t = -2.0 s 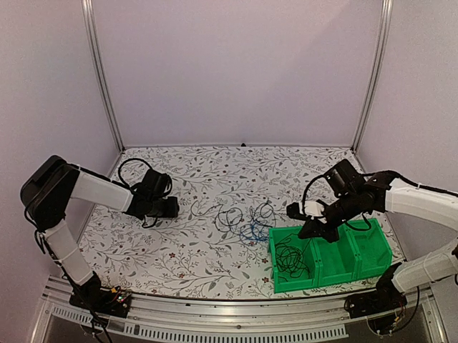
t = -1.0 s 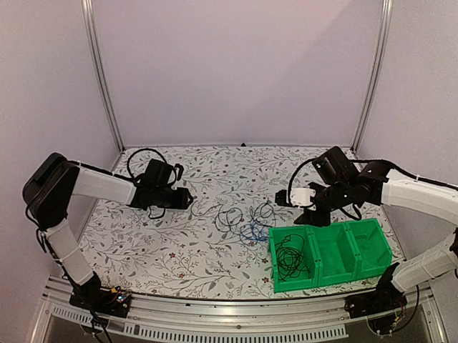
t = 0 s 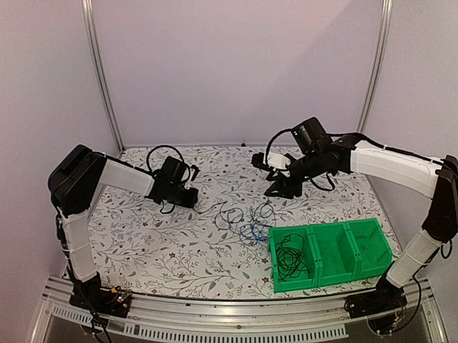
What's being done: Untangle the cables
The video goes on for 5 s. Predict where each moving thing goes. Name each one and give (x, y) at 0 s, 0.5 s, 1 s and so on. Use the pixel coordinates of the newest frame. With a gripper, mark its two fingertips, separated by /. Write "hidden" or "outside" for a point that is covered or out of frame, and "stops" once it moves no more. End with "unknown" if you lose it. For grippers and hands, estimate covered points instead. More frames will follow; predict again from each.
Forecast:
dark blue cable: (225, 217) (222, 210) (215, 206) (213, 201) (214, 209) (215, 206) (213, 199) (217, 194) (232, 170) (252, 119) (279, 118)
light blue cable: (253, 232) (253, 232) (253, 232) (253, 232) (253, 232) (251, 231) (248, 230) (244, 230) (232, 228) stops
light blue cable: (253, 233) (253, 233) (253, 233) (253, 233) (253, 233) (252, 233) (247, 232) (244, 232) (231, 229) stops
robot's left gripper: (196, 201)/(197, 201) (193, 155)/(194, 155) (190, 141)/(190, 141) (167, 82)/(167, 82) (129, 30)/(129, 30) (160, 139)/(174, 139) (195, 169)/(204, 173) (211, 179)/(213, 179) (231, 185)/(232, 185) (224, 204)/(226, 204) (218, 204)/(223, 204)
robot's right gripper: (266, 194)/(268, 180) (233, 175)/(240, 155) (214, 189)/(217, 171) (208, 195)/(209, 193) (208, 196)/(208, 196) (208, 181)/(208, 180) (208, 169)/(208, 169) (209, 161)/(209, 161) (214, 142)/(214, 142) (247, 78)/(247, 78) (276, 80)/(276, 80)

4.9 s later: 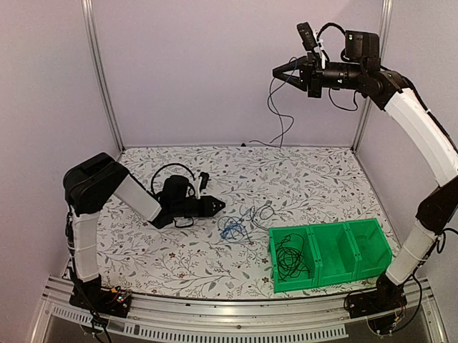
dark blue cable: (277, 111) (309, 164) (331, 202) (340, 233) (334, 255) (335, 257) (334, 257) (332, 255) (328, 250) stops
robot's left gripper: (219, 206)/(224, 205) (212, 200)/(218, 200) (205, 194)/(212, 195) (206, 196)/(213, 196) (203, 201)/(210, 201) (198, 195)/(205, 195) (198, 194)/(205, 195) (203, 190)/(210, 191) (225, 198)/(231, 201) (238, 205)/(244, 208) (231, 214)/(239, 216)
robot's right gripper: (274, 74)/(274, 73) (310, 126)/(310, 125) (334, 178)/(334, 177) (348, 197)/(348, 196) (340, 230)/(340, 229) (335, 234)/(335, 233) (333, 237)/(333, 237) (335, 235)/(335, 216) (326, 205)/(327, 186) (284, 188)/(289, 180) (269, 198)/(275, 194)

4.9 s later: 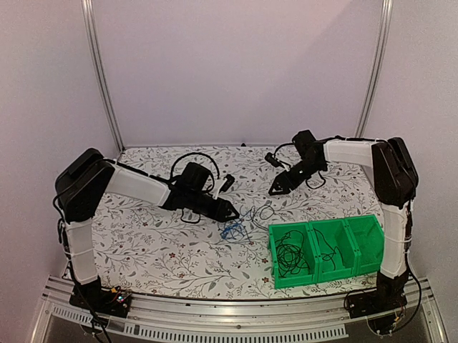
dark blue cable: (260, 214) (260, 214) (260, 214) (263, 184) (266, 125) (269, 129) (260, 147) (252, 153) (247, 154) (256, 138) (267, 129)
light blue cable: (234, 227) (234, 227) (234, 227) (234, 229) (225, 229) stops
light blue cable: (232, 230) (232, 230) (232, 230) (232, 231) (223, 232) stops
robot's left gripper: (231, 214)/(239, 217) (231, 213)/(239, 215) (233, 210)/(241, 213) (245, 222)/(248, 223) (236, 221)/(238, 222) (212, 191)/(221, 195) (209, 176)/(222, 194) (224, 178)/(232, 196) (229, 173)/(236, 188) (235, 194)/(235, 195) (231, 211)/(231, 212)
robot's right gripper: (270, 194)/(276, 189) (269, 204)/(273, 202) (268, 203)/(269, 203) (268, 151)/(268, 151) (281, 79)/(281, 78) (277, 91)/(277, 91) (265, 106)/(265, 106) (257, 110)/(257, 110) (253, 113)/(253, 113) (267, 79)/(267, 78) (302, 42)/(302, 42)

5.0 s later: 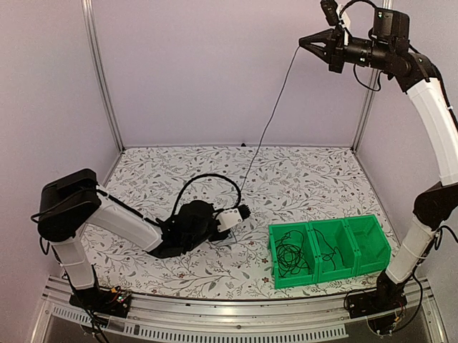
dark blue cable: (266, 129) (280, 134) (303, 151) (334, 184) (341, 172) (361, 168) (351, 207) (338, 237) (332, 239) (325, 237) (328, 242)
robot's left gripper: (230, 211)/(230, 212) (236, 211)/(237, 212) (273, 187)/(273, 188) (322, 216)/(323, 218) (294, 218)/(302, 231) (268, 213)/(280, 226) (258, 207)/(272, 218) (243, 211)/(256, 222) (233, 206)/(246, 216) (230, 203)/(243, 213) (228, 201)/(241, 211)
robot's right gripper: (301, 42)/(301, 42) (320, 44)/(320, 44) (328, 69)/(328, 69) (348, 123)/(348, 123) (371, 95)/(371, 95) (385, 86)/(385, 85) (374, 146)/(374, 145) (346, 202)/(346, 202) (327, 189)/(327, 189) (317, 201)/(317, 201) (330, 206)/(330, 205)

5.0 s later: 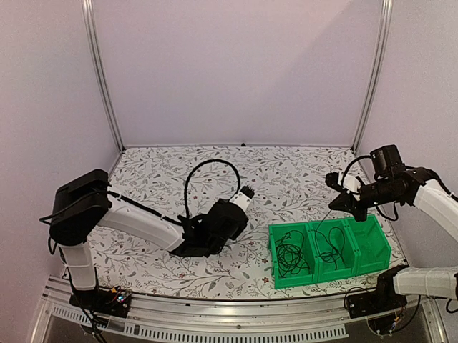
light blue cable: (223, 229) (223, 229) (223, 229) (223, 229) (223, 229) (223, 229) (227, 216) (234, 193) (226, 176) (213, 150) (225, 166)
light blue cable: hidden hidden hidden (220, 232) (220, 232) (220, 232) (225, 226) (233, 213) (224, 205) (207, 191) (220, 240)
robot's left gripper: (228, 202)/(241, 211) (223, 207)/(236, 217) (220, 206)/(234, 216) (210, 200)/(224, 207) (207, 208)/(218, 210) (222, 205)/(226, 207) (228, 169)/(228, 169) (221, 138)/(221, 138) (217, 107)/(218, 107) (207, 47)/(207, 47) (203, 37)/(204, 37)
robot's right gripper: (331, 206)/(331, 206) (334, 219)/(334, 219) (329, 235)/(329, 231) (325, 200)/(326, 179) (267, 197)/(270, 186) (259, 195)/(263, 186) (256, 190)/(262, 178) (240, 159)/(243, 150) (226, 177)/(227, 176) (224, 186)/(225, 185) (225, 193)/(227, 191)

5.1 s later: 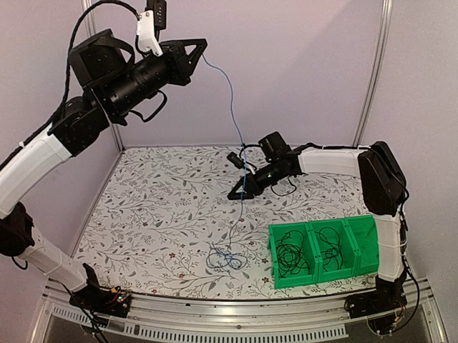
light blue cable: (231, 175) (228, 174) (225, 171) (225, 172) (225, 175) (214, 167) (224, 125) (244, 66) (317, 82) (351, 130) (364, 161)
light blue cable: (226, 259) (225, 257) (225, 257) (225, 257) (225, 256) (221, 216) (223, 203) (219, 213) (218, 207) stops
robot's left gripper: (206, 43)/(206, 43) (205, 42)/(205, 42) (201, 34)/(201, 34) (201, 36)/(202, 36) (200, 46)/(201, 46) (204, 184)/(218, 197) (221, 196)/(236, 205) (220, 211)/(225, 213) (211, 199)/(223, 203) (208, 192)/(221, 197) (205, 191)/(218, 196)
robot's right gripper: (230, 197)/(233, 194) (250, 181)/(247, 168) (240, 196)/(230, 183) (231, 184)/(223, 178) (225, 177)/(225, 177) (220, 143)/(219, 143) (218, 141)/(218, 141) (273, 48)/(273, 48) (325, 77)/(325, 77) (357, 107)/(358, 107) (377, 175)/(377, 175)

